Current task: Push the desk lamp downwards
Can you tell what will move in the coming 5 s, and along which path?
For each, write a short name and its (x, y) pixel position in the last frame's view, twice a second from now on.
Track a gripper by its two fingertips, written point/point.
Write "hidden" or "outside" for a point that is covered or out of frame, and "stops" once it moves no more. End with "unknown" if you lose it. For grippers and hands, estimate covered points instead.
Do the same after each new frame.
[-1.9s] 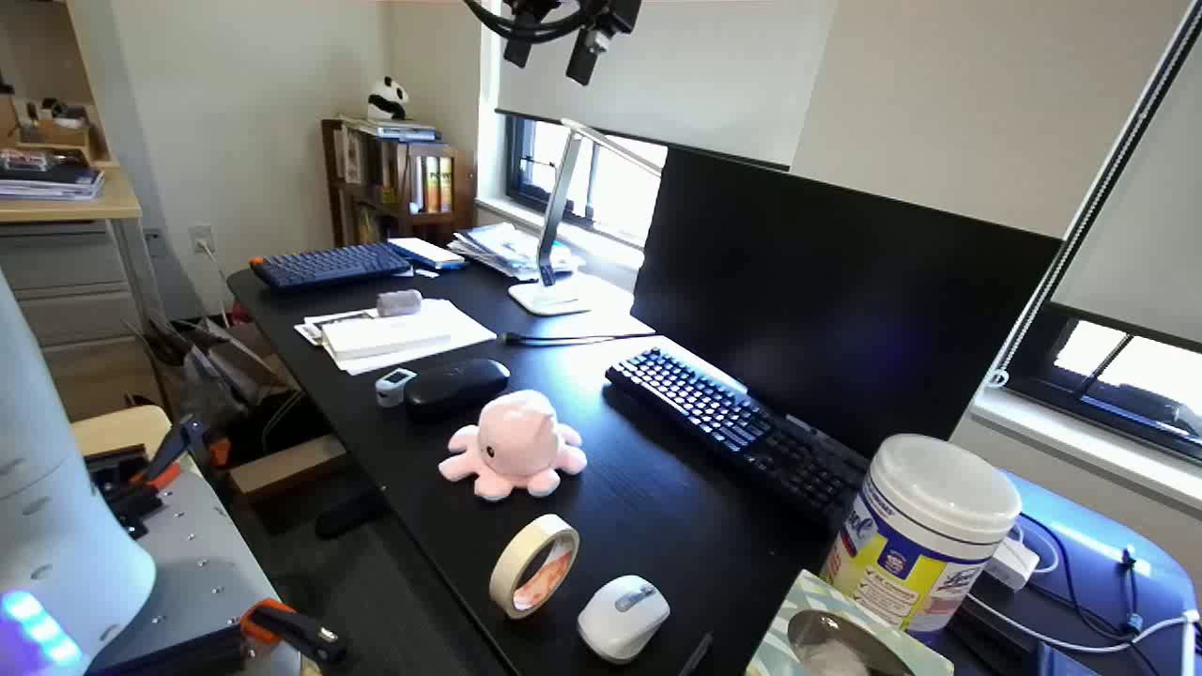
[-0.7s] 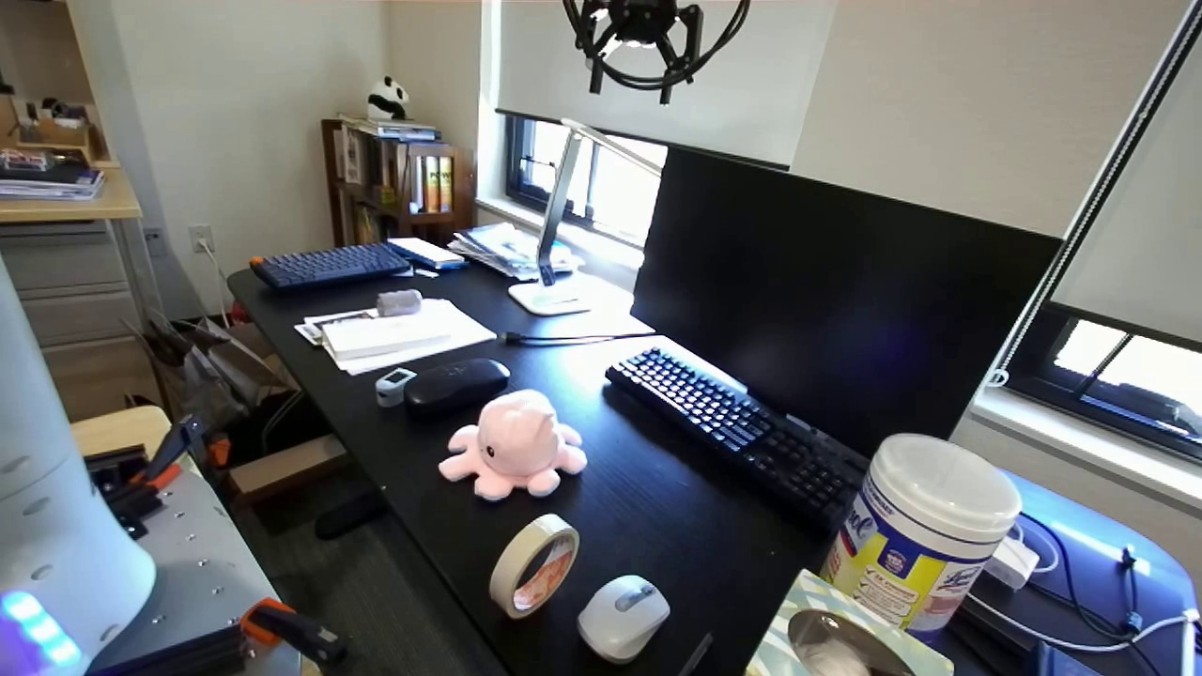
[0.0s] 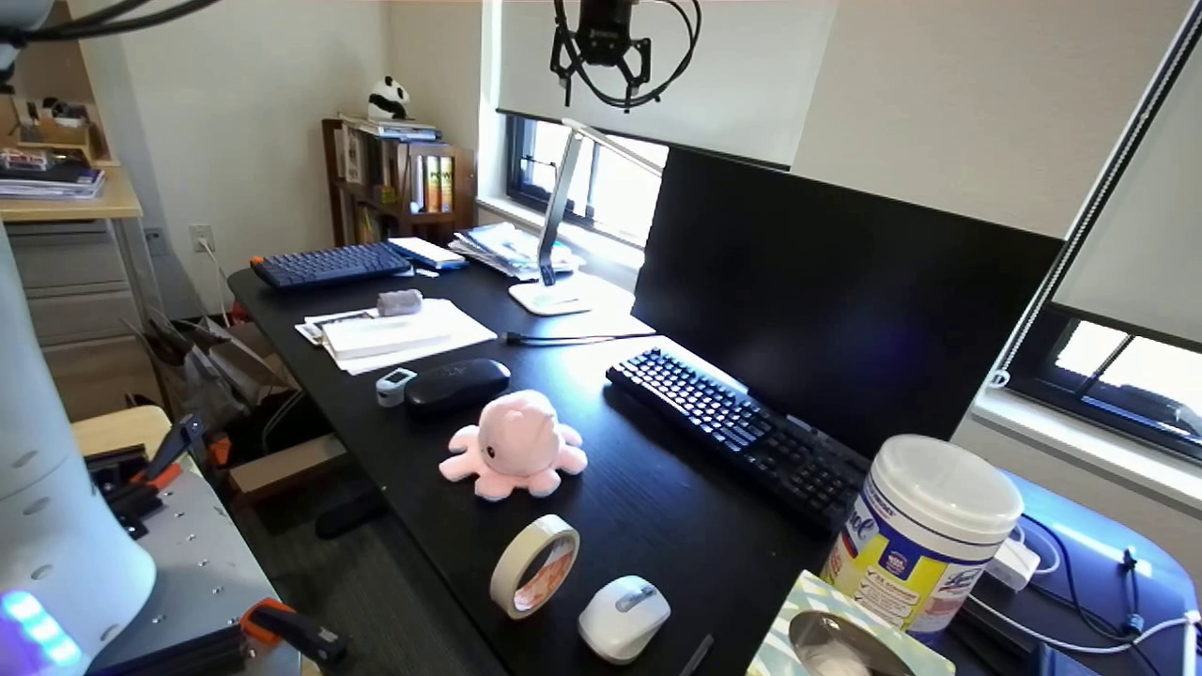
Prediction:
gripper: (624, 113)/(571, 107) (626, 128)/(576, 125) (626, 143)/(582, 148) (628, 155)/(588, 161) (626, 164)/(588, 170) (625, 149)/(585, 153) (634, 163)/(595, 169) (637, 162)/(598, 170) (643, 146)/(604, 156) (643, 164)/(606, 173) (624, 177)/(590, 187)

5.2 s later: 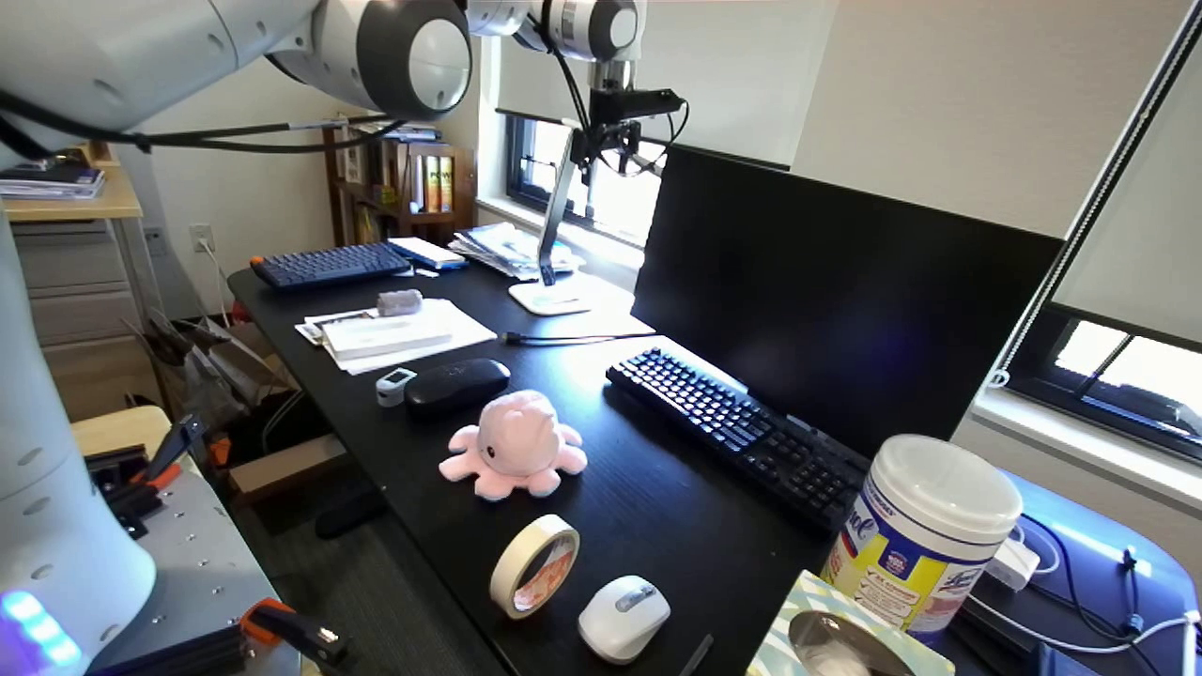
gripper: (621, 177)/(587, 185) (641, 132)/(604, 143) (641, 144)/(607, 156) (630, 169)/(600, 181) (603, 187)/(575, 195) (622, 159)/(587, 165) (631, 147)/(596, 157) (627, 167)/(593, 178) (612, 184)/(579, 192) (586, 192)/(555, 198) (595, 188)/(561, 189)

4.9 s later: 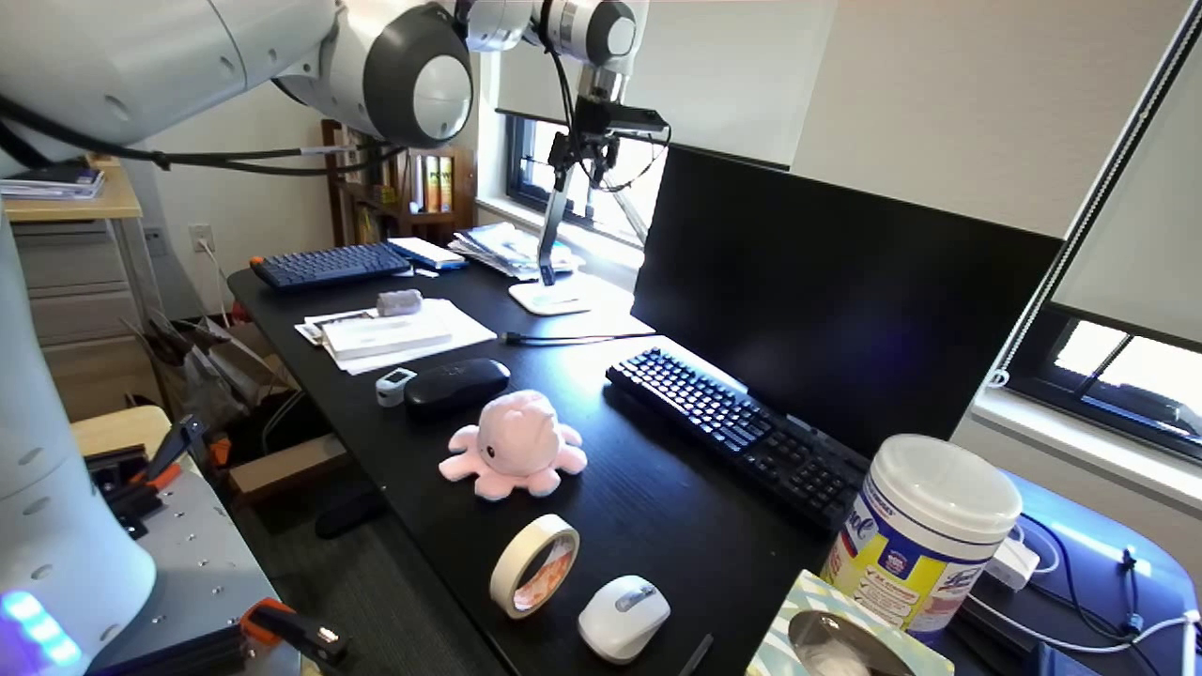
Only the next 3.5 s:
gripper: (594, 190)/(560, 191) (616, 191)/(583, 199) (621, 203)/(590, 216) (594, 201)/(566, 216) (566, 192)/(541, 207) (578, 208)/(549, 218) (600, 193)/(564, 194) (553, 126)/(512, 118)

